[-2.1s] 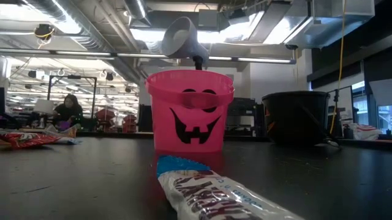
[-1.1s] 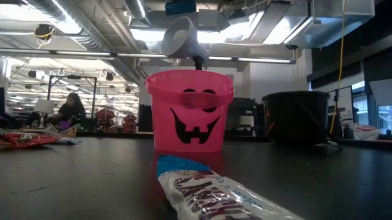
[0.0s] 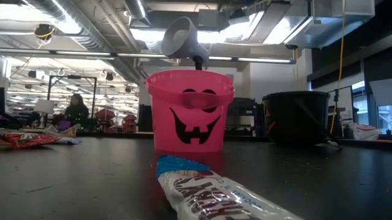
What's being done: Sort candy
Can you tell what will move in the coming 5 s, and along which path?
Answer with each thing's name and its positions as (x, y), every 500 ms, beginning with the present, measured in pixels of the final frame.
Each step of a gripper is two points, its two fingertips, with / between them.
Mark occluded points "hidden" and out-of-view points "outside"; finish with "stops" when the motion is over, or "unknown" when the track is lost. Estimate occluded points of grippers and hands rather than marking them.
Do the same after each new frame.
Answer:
white and blue Hershey's bar: (213, 194) (213, 194) (213, 194) (213, 194) (213, 194) (213, 194) (213, 194) (213, 194) (213, 194) (213, 194) (225, 197)
candy bar with blue wrapper ends: hidden hidden (298, 43) (301, 65) hidden hidden hidden hidden hidden hidden hidden
left gripper: outside outside outside outside outside outside outside (164, 41)/(207, 35) (180, 106)/(235, 86) (158, 161)/(220, 144) (175, 179)/(217, 165)
right gripper: outside outside (289, 40)/(294, 40) (291, 64)/(296, 62) (290, 68)/(296, 67) outside outside outside outside outside outside

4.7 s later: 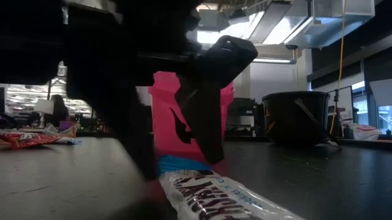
white and blue Hershey's bar: (213, 194) (232, 198) (283, 144) (164, 159) (157, 162) (150, 166) hidden hidden hidden hidden hidden
left gripper: (151, 180)/(216, 163) (187, 179)/(217, 166) (195, 187)/(205, 182) (160, 120)/(167, 118) (136, 151)/(172, 135) (111, 183)/(178, 153) (115, 160)/(179, 131) (138, 100)/(177, 83) (161, 40)/(174, 35) outside outside

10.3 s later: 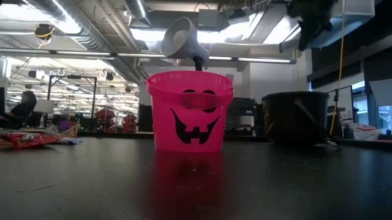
right gripper: (300, 50)/(304, 50) (305, 63)/(311, 63) (308, 28)/(334, 25) outside outside outside outside outside outside outside outside

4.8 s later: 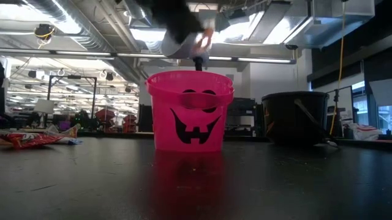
left gripper: (200, 33)/(204, 30) (186, 44)/(197, 44) (172, 55)/(191, 57) (159, 53)/(175, 57) outside outside outside outside outside outside outside

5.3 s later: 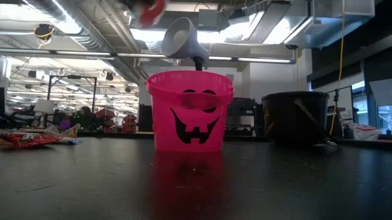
red candy packet: (152, 10) (186, 10) hidden hidden hidden hidden hidden hidden hidden hidden hidden
left gripper: (148, 8)/(153, 5) (183, 7)/(188, 4) (166, 14)/(171, 13) (135, 24)/(139, 24) (103, 39)/(107, 40) (66, 76)/(69, 75) (29, 112)/(31, 110) (0, 141)/(1, 137) (0, 138)/(7, 133) (0, 138)/(10, 133) (0, 150)/(2, 145)

